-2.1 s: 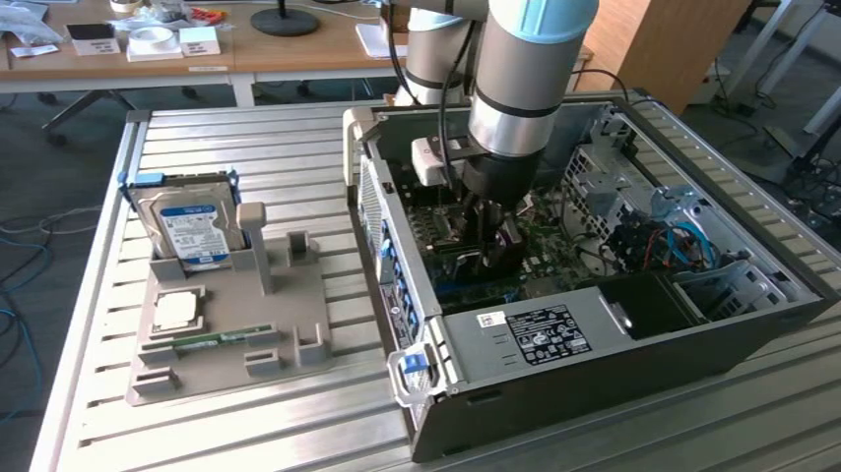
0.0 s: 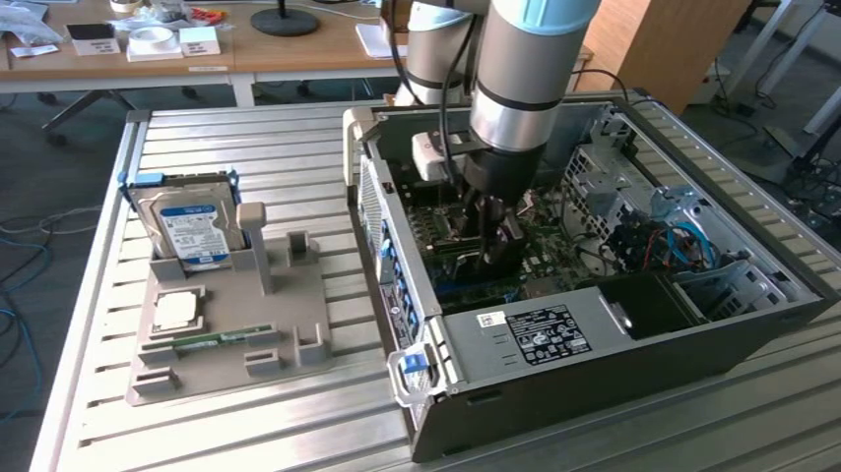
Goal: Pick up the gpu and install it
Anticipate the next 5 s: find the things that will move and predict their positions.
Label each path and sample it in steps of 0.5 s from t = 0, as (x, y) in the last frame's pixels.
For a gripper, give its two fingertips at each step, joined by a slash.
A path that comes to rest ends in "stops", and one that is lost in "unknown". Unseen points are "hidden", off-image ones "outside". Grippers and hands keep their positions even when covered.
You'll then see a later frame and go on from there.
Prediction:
gripper: (471, 237)/(485, 266) (473, 230)/(487, 260) (475, 223)/(489, 253) (476, 218)/(491, 248) (477, 214)/(492, 244) (477, 214)/(492, 244) (477, 214)/(492, 244) (477, 214)/(492, 244) (479, 210)/(494, 240) stops

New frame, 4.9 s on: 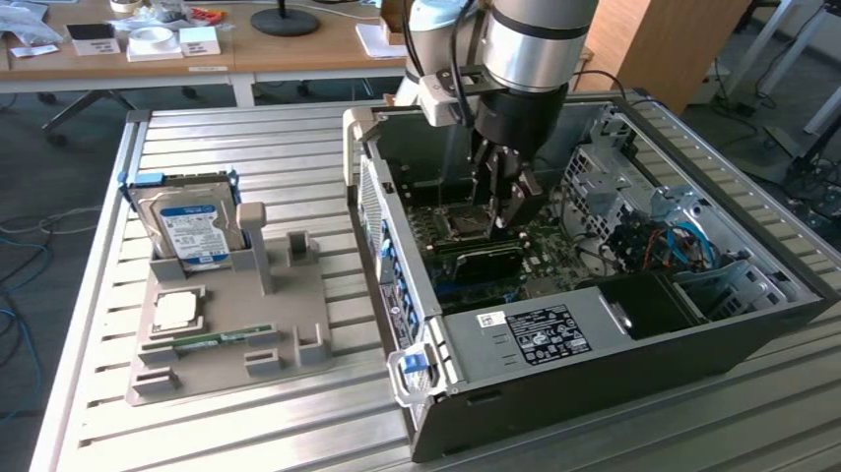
gripper: (480, 205)/(495, 235) (480, 205)/(495, 235) (480, 205)/(495, 235) (482, 212)/(492, 231) (485, 218)/(489, 225) (487, 221)/(487, 221) (487, 221)/(487, 221) (486, 222)/(487, 223) (486, 223)/(486, 224) stops

